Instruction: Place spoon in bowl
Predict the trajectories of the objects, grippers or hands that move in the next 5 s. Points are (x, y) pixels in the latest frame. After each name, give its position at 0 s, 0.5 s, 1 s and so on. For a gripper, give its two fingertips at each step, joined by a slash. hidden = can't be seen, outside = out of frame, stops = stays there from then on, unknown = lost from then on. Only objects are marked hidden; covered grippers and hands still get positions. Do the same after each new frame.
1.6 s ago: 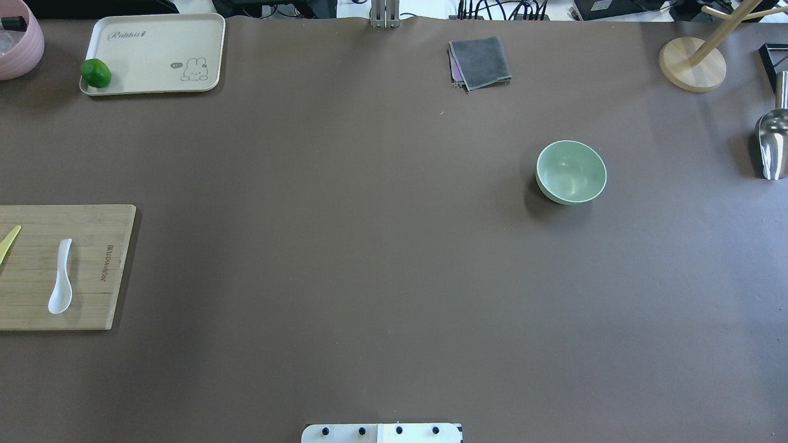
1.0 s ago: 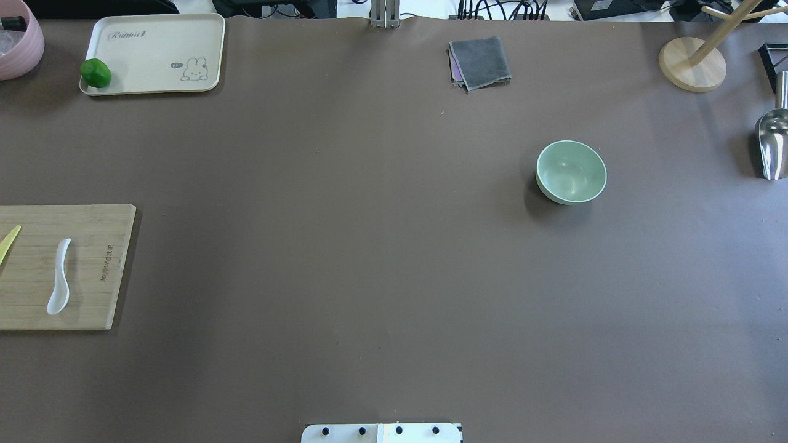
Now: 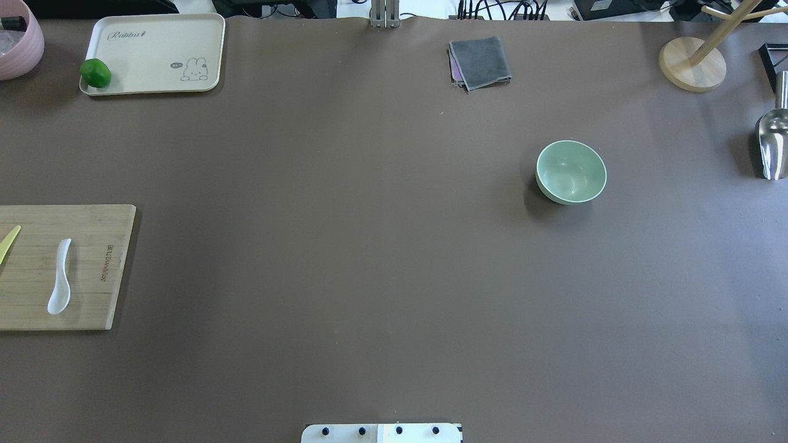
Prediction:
light green bowl: (571, 172) (571, 172) (571, 172) (571, 172) (571, 172) (559, 171) (518, 175) (448, 205) (387, 230) stops
robot's right gripper: outside outside (659, 183)/(703, 190) (592, 185)/(628, 194) (586, 185)/(608, 191) (585, 183)/(589, 185) (550, 183)/(552, 184) (463, 227)/(465, 228) (414, 241)/(416, 242) (403, 215)/(426, 225) (475, 176)/(527, 186)

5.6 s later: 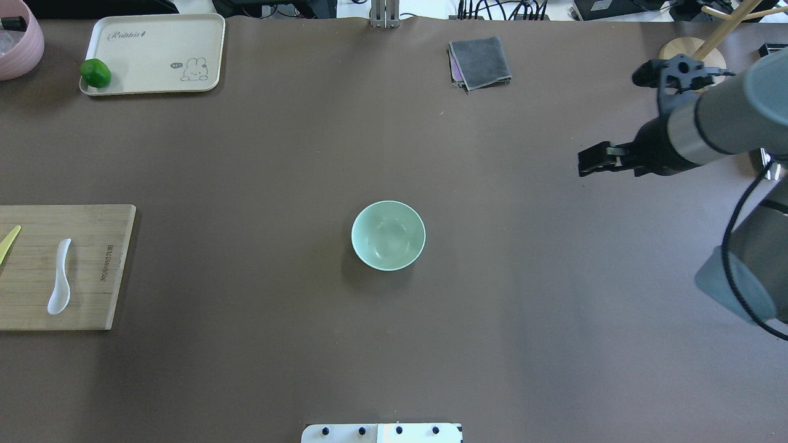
white soup spoon: (60, 281) (60, 281) (60, 281) (60, 281) (59, 279) (85, 264) (236, 237) (355, 233) (382, 233) (386, 230) (386, 228)
robot's left gripper: outside (13, 245)/(53, 241) (38, 258)/(76, 256) (47, 262)/(79, 262) (65, 261)/(72, 261) (115, 235)/(122, 235) (261, 205)/(268, 203) (352, 217)/(360, 214) (378, 211)/(386, 208) (352, 212)/(393, 198) (229, 198)/(283, 197)
robot's right gripper: (634, 173)/(683, 169) (733, 186)/(780, 176) (741, 188)/(787, 177) (745, 188)/outside (746, 187)/outside (752, 187)/outside (769, 193)/outside outside outside outside outside

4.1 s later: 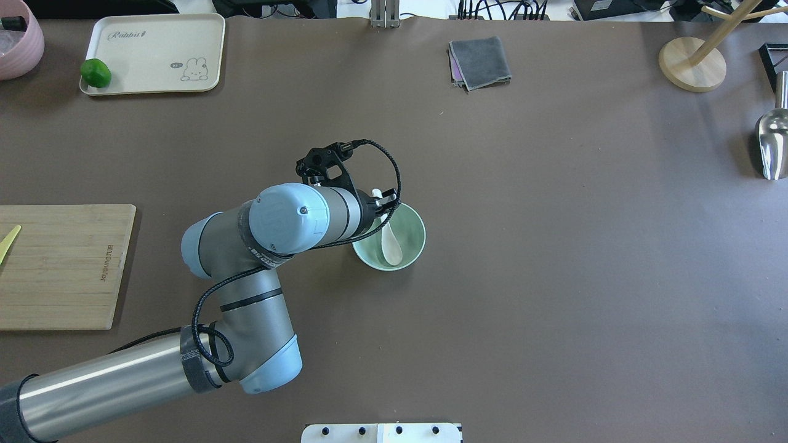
robot's left gripper: (376, 211)/(388, 206) (340, 211)/(385, 199) (192, 191)/(247, 193) (0, 160)/(57, 170) outside outside outside outside outside outside outside

